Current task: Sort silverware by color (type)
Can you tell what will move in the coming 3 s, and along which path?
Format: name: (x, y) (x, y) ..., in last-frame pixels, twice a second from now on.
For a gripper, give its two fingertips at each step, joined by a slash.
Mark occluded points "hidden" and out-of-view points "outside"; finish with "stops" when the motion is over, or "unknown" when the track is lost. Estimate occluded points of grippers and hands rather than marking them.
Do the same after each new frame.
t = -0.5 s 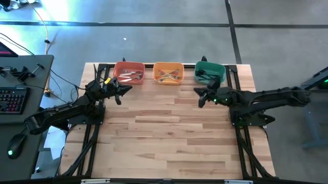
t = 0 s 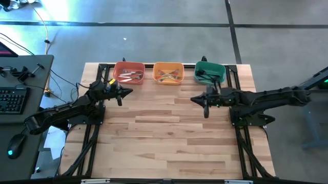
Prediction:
robot's right gripper: (191, 99)/(191, 99) (202, 104)/(202, 104) (205, 101)/(205, 101) (206, 98)/(206, 98) stops

